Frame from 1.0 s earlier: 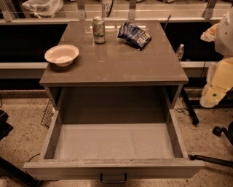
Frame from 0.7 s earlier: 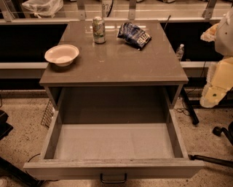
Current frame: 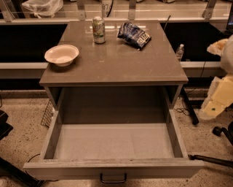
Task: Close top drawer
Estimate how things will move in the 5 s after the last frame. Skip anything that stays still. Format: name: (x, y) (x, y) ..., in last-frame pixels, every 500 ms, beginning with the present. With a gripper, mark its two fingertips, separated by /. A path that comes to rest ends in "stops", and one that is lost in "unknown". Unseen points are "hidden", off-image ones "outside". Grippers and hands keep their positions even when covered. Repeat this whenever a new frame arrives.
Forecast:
grey top drawer with black handle: (114, 134) (114, 134) (114, 134) (114, 134) (114, 134) (114, 134) (114, 132) (114, 128) (114, 120) (114, 114) (114, 106)
white robot gripper with yellow fingers: (208, 50)/(201, 116) (214, 88)/(202, 145) (213, 138)/(206, 168) (209, 178)/(207, 182) (203, 182)/(202, 186) (193, 181)/(192, 185) (183, 175)/(182, 179) (176, 167)/(176, 172) (173, 158)/(173, 163) (164, 145)/(164, 149) (160, 136)/(159, 140)

